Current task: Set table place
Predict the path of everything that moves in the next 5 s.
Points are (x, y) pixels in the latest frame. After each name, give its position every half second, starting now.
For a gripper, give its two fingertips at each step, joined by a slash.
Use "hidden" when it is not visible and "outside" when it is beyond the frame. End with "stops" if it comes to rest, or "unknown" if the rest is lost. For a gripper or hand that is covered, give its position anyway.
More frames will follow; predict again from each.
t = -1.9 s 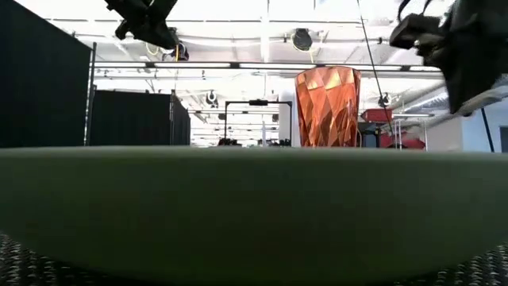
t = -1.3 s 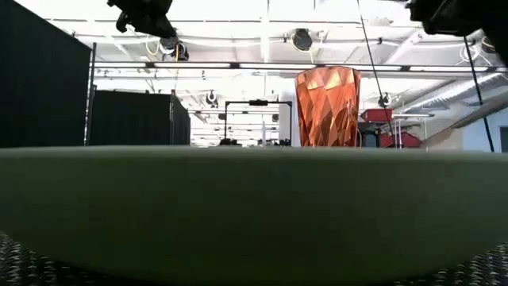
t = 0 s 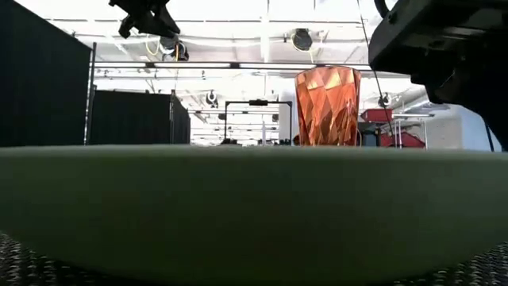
right gripper: (506, 179)/(506, 176) (486, 168)/(506, 167) (486, 122)/(506, 119) (463, 161)/(492, 161) (438, 167)/(458, 167) (443, 175)/(456, 175) (450, 176)/(458, 176) (469, 149)/(476, 148) (487, 122)/(495, 121) (500, 117)/(506, 115) (504, 143)/(506, 142)

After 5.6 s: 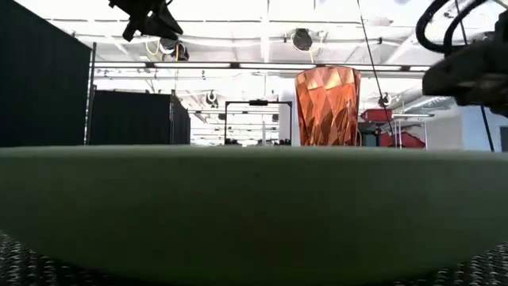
orange faceted cup: (328, 117) (328, 117) (328, 117) (328, 117) (328, 117) (328, 117) (328, 117) (316, 99) (286, 54) (293, 78) (299, 110)
right gripper: (506, 175)/(506, 173) (506, 181)/(506, 180) (506, 181)/(506, 180) (486, 162)/(506, 163) (415, 106)/(442, 114) (349, 69)/(366, 80) (334, 90)/(352, 99) (324, 91)/(343, 98) (300, 49)/(308, 59) (306, 76)/(313, 79) (312, 104)/(318, 106)

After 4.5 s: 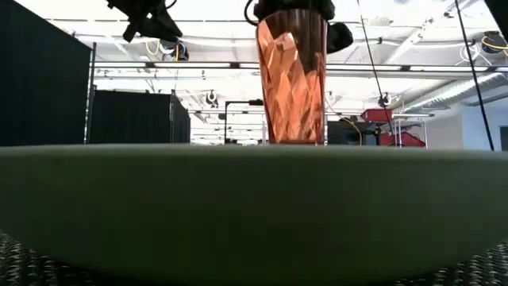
orange faceted cup: (293, 78) (299, 110) (308, 113) stops
left gripper: (183, 36)/(177, 41) (182, 37)/(177, 43) (181, 38)/(176, 45) (181, 38)/(176, 45) (178, 30)/(174, 37) (166, 12)/(162, 18) (145, 2)/(144, 4) (148, 1)/(149, 4) (148, 10)/(150, 21) (143, 40)/(144, 51) (143, 86)/(140, 94)
right gripper: (306, 76)/(313, 79) (312, 104)/(318, 106) (320, 110)/(328, 109) (320, 99)/(334, 97) (316, 83)/(334, 84) outside outside (411, 0)/(388, 3) (403, 4)/(368, 20) (395, 20)/(377, 46) (394, 31)/(378, 56)

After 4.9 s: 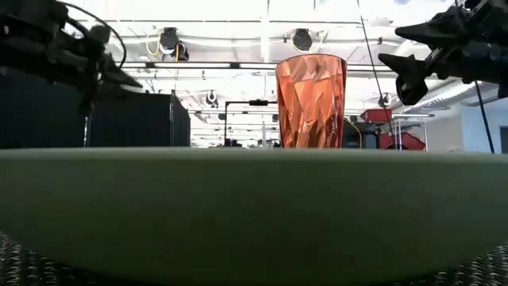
left gripper: (144, 87)/(141, 95) (141, 81)/(138, 90) (140, 78)/(137, 88) (143, 84)/(141, 94) (142, 84)/(141, 94) (141, 87)/(140, 97) (141, 89)/(139, 100) (142, 89)/(139, 100) (142, 80)/(139, 91) (134, 50)/(136, 60) (134, 67)/(134, 72)
right gripper: (395, 31)/(378, 56) (394, 32)/(377, 57) (392, 38)/(376, 62) (384, 64)/(373, 84) (388, 65)/(375, 84) (399, 43)/(384, 64) (409, 30)/(392, 52) (405, 63)/(391, 80) stops

